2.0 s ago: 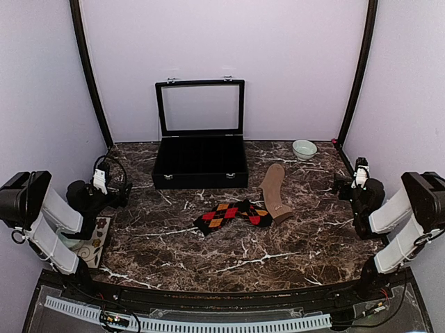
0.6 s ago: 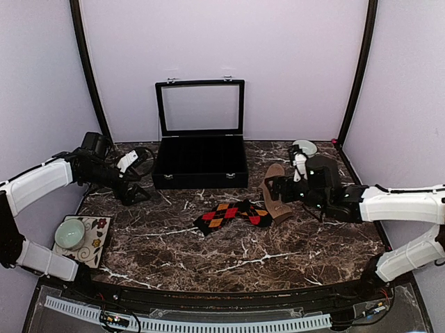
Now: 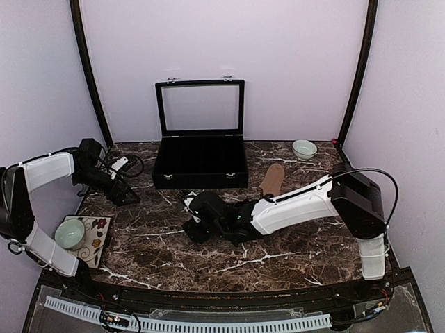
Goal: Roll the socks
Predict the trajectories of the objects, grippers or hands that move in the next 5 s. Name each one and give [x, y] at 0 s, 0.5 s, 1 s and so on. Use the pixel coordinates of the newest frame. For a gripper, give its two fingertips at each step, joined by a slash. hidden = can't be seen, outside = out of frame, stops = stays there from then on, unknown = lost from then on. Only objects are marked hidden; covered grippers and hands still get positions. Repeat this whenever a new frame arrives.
red and orange argyle sock: [231, 215] [231, 215] [231, 215] [225, 208] [207, 159] [219, 126] [215, 175] [211, 206] [210, 219] [212, 223] [212, 223]
left gripper: [135, 203]/[140, 200] [136, 204]/[142, 201] [136, 205]/[143, 202] [136, 205]/[143, 202] [136, 205]/[143, 202] [136, 205]/[142, 202] [135, 207]/[142, 204] [135, 223]/[144, 220] [148, 243]/[158, 243] [158, 249]/[173, 253] [163, 242]/[179, 244]
right gripper: [194, 242]/[184, 227] [202, 244]/[191, 225] [209, 241]/[197, 223] [211, 215]/[203, 206] [211, 137]/[209, 132] [212, 108]/[209, 103] [215, 194]/[210, 187] [197, 233]/[193, 228] [195, 247]/[191, 242] [201, 255]/[198, 249] [218, 260]/[212, 255]

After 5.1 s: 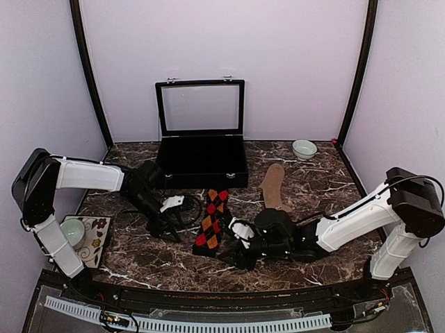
left gripper: [165, 239]/[181, 241] [163, 233]/[176, 232] [158, 231]/[171, 231] [164, 243]/[177, 246] [173, 255]/[186, 258] [187, 259]/[199, 258] [197, 259]/[207, 256] [200, 258]/[209, 256] [209, 260]/[215, 257] [213, 260]/[217, 257] [208, 257]/[211, 254]
right gripper: [223, 262]/[216, 257] [208, 255]/[204, 251] [202, 255]/[198, 250] [206, 255]/[202, 250] [211, 256]/[207, 252] [214, 258]/[210, 254] [216, 257]/[213, 253] [217, 257]/[214, 253] [227, 259]/[221, 254] [231, 267]/[222, 262] [226, 272]/[217, 266]

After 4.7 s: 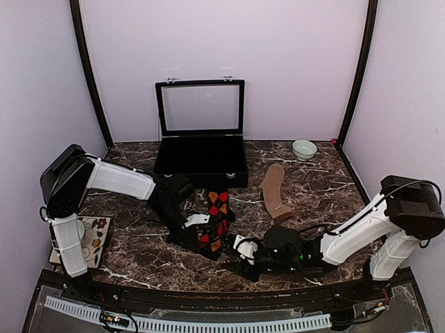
left gripper: [213, 260]/[217, 257] [205, 255]/[208, 253] [202, 254]/[205, 252] [199, 253]/[202, 250] [181, 250]/[191, 252] [172, 252]/[184, 256] [179, 258]/[192, 263] [186, 262]/[198, 267] [189, 261]/[200, 266] stops
right gripper: [231, 271]/[221, 266] [223, 273]/[214, 266] [222, 273]/[215, 265] [222, 273]/[215, 265] [219, 263]/[213, 257] [216, 257]/[212, 251] [217, 257]/[213, 253] [220, 259]/[217, 255] stops

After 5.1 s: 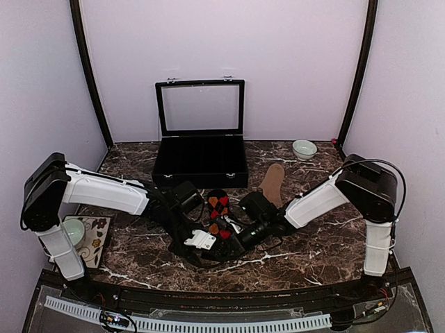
left gripper: [191, 261]/[202, 267] [200, 260]/[209, 263] [209, 259]/[216, 259] [218, 257]/[223, 255] [214, 259]/[218, 256] [207, 256]/[212, 253] [207, 258]/[211, 255] [202, 259]/[207, 258] [190, 257]/[199, 260] [176, 256]/[188, 262] [185, 260]/[198, 266]
right gripper: [222, 260]/[218, 256] [226, 262]/[221, 258] [231, 264]/[224, 260] [235, 266]/[227, 261] [241, 282]/[231, 277] [229, 280]/[221, 274] [224, 272]/[217, 265] [222, 267]/[216, 261] [218, 261]/[213, 256] [217, 258]/[212, 253] [220, 259]/[217, 255]

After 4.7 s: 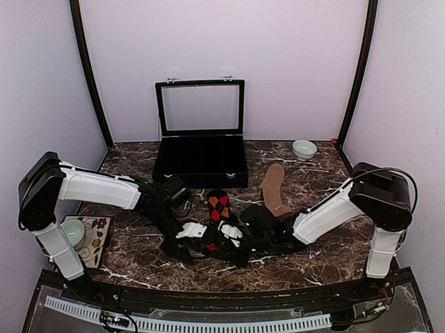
left gripper: [181, 259]/[194, 264] [189, 262]/[201, 267] [195, 258]/[206, 261] [203, 259]/[213, 258] [216, 260]/[222, 257] [218, 260]/[222, 257] [211, 258]/[215, 255] [205, 258]/[211, 258] [199, 258]/[207, 260] [186, 255]/[197, 260] [175, 249]/[189, 253]
right gripper: [218, 259]/[213, 254] [223, 260]/[220, 255] [225, 260]/[222, 255] [228, 261]/[225, 256] [239, 261]/[233, 255] [244, 265]/[236, 259] [236, 269]/[227, 263] [231, 267]/[224, 261] [227, 265]/[221, 259] [223, 261]/[217, 256] [220, 256]/[216, 252]

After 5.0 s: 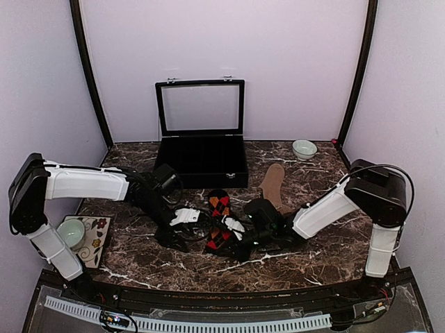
left gripper: [175, 248]/[188, 252] [189, 255]/[202, 258] [194, 254]/[206, 257] [198, 254]/[209, 255] [206, 253]/[214, 252] [211, 254]/[215, 251] [210, 257]/[214, 254] [210, 262]/[214, 259] [208, 262]/[212, 258] [200, 257]/[207, 259] [181, 245]/[193, 249]
right gripper: [220, 256]/[216, 252] [222, 254]/[218, 250] [223, 252]/[220, 248] [224, 252]/[221, 247] [229, 253]/[225, 248] [238, 259]/[231, 254] [238, 266]/[229, 261] [228, 271]/[220, 266] [225, 268]/[218, 263] [221, 263]/[215, 258] [220, 259]/[215, 254]

